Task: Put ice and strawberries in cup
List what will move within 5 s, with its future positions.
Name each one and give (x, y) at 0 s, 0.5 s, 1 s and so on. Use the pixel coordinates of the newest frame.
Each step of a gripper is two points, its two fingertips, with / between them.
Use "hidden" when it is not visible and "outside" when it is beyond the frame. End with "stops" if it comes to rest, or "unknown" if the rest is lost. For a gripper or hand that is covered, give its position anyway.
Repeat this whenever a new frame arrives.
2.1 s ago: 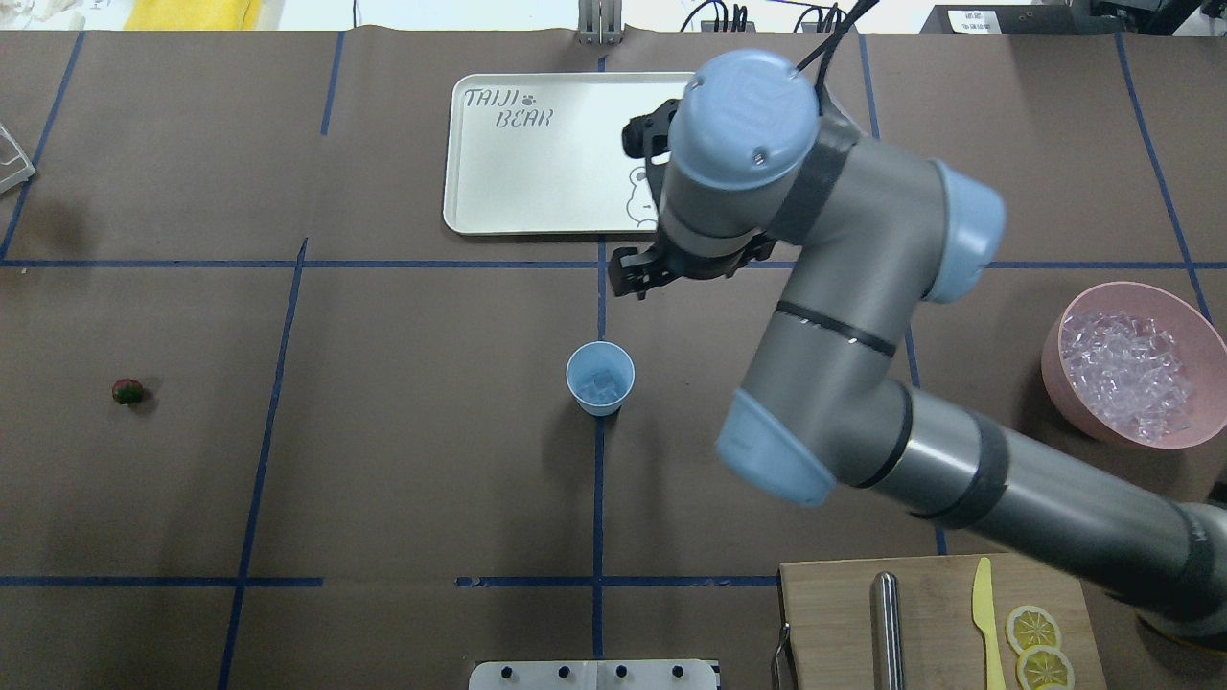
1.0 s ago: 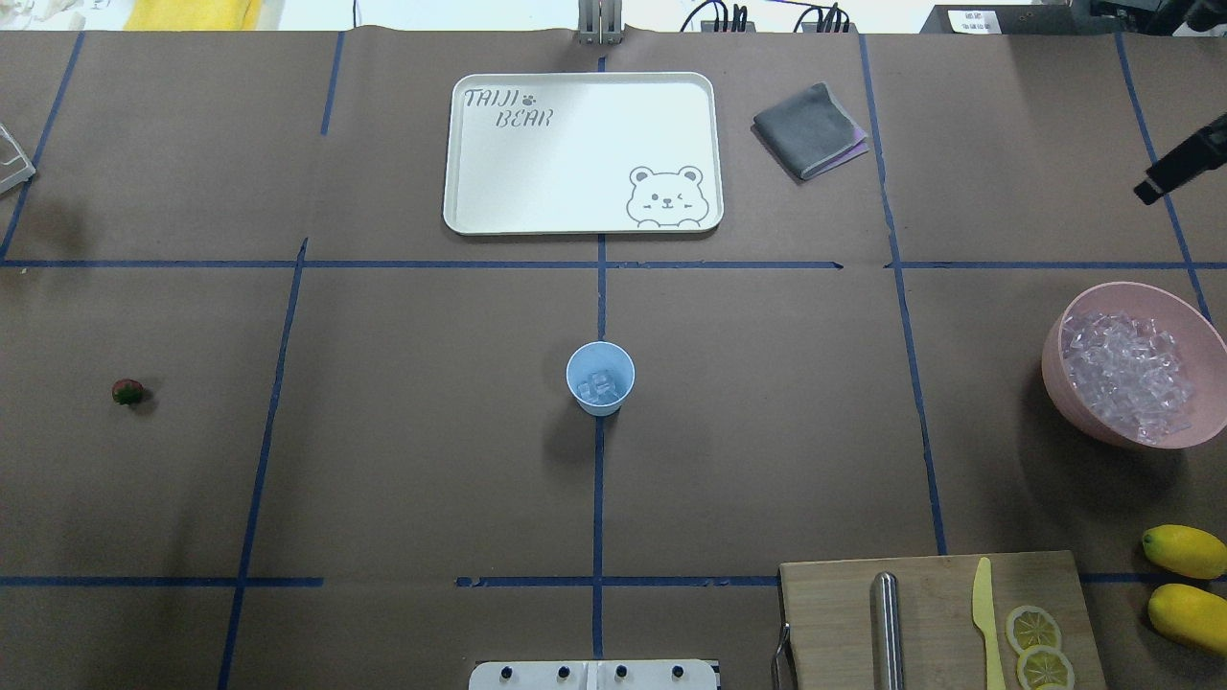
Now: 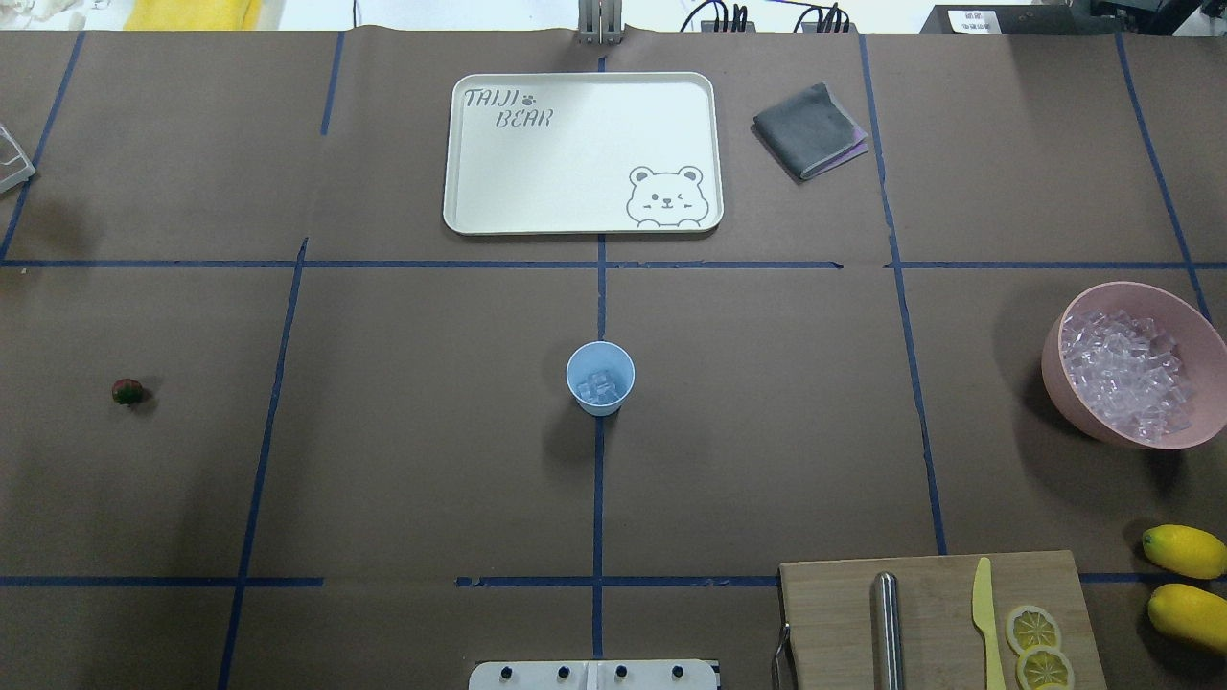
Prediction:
robot's left gripper: outside outside outside outside/(12, 284) (30, 329)/(106, 333) (73, 360)/(143, 365) (95, 388)/(163, 390) (108, 394)/(164, 396) (128, 395)/(153, 396) (135, 386)/(159, 387) (116, 376)/(143, 376)

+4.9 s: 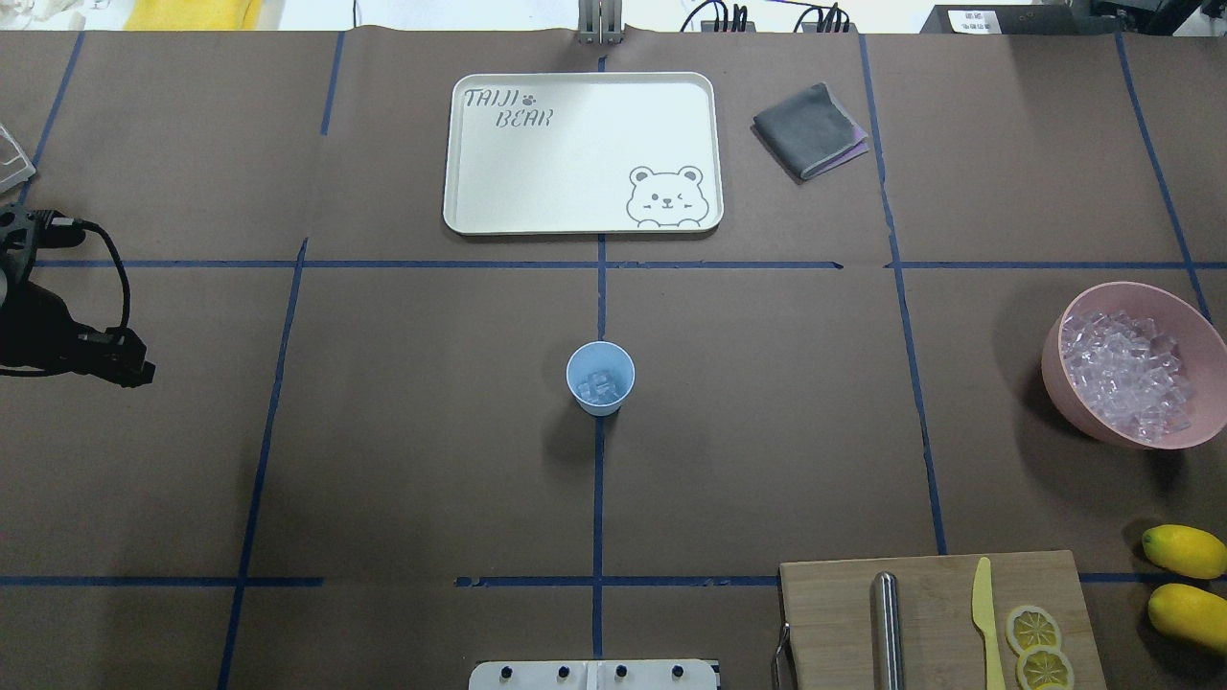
robot's left gripper: (127, 378)/(153, 378) (92, 369)/(123, 371) (207, 332)/(237, 338) (362, 356)/(393, 362) (480, 348)/(511, 351) (552, 353)/(581, 355) (582, 362)/(611, 364) (572, 361)/(632, 366) (540, 358)/(617, 365) (376, 310)/(455, 329) (183, 254)/(261, 282)

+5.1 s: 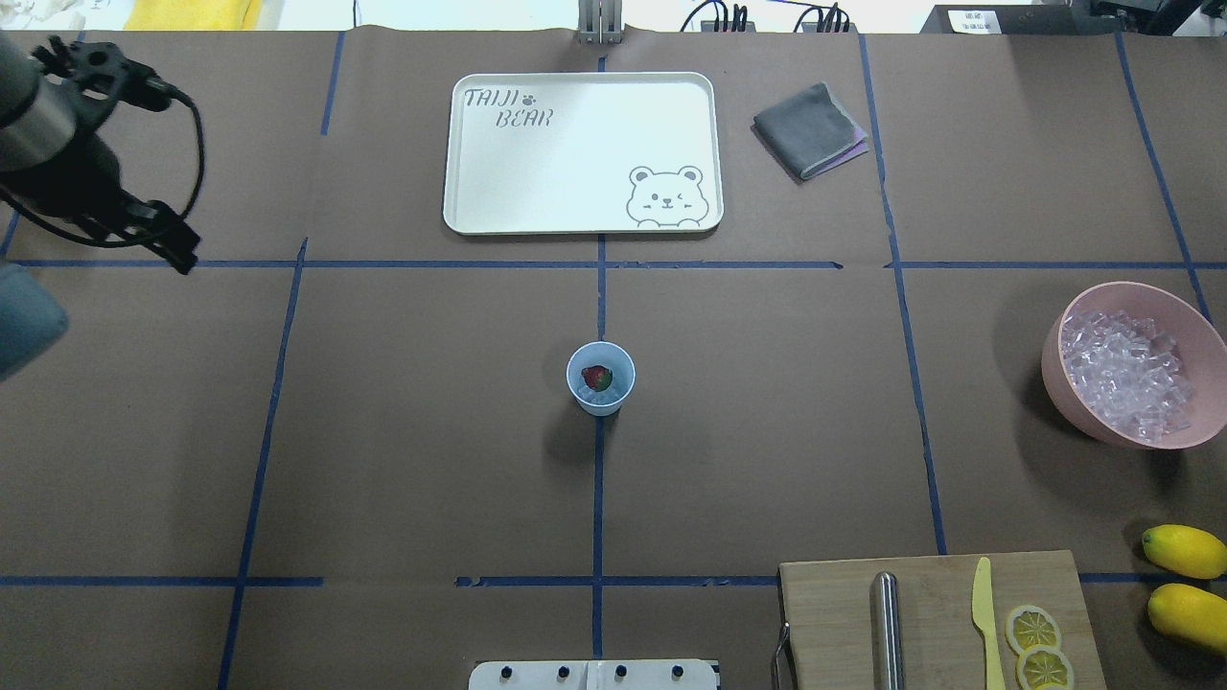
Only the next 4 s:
robot's left gripper: (116, 242)/(194, 271) outside outside outside stops

